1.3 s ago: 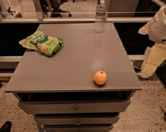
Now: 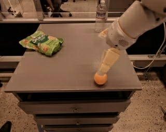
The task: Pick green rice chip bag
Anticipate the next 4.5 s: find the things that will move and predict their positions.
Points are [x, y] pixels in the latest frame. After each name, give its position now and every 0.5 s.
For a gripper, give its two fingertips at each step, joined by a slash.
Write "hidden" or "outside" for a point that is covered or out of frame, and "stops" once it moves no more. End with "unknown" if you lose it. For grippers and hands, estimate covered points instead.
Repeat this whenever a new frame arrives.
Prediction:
robot gripper: [101, 73]/[100, 35] [73, 69]/[77, 34] [52, 65]/[59, 32] [51, 64]/[60, 31] [50, 59]/[61, 27] [48, 54]/[62, 26] [46, 52]/[61, 28] [44, 51]/[58, 30] [43, 49]/[55, 35] [45, 47]/[51, 39]

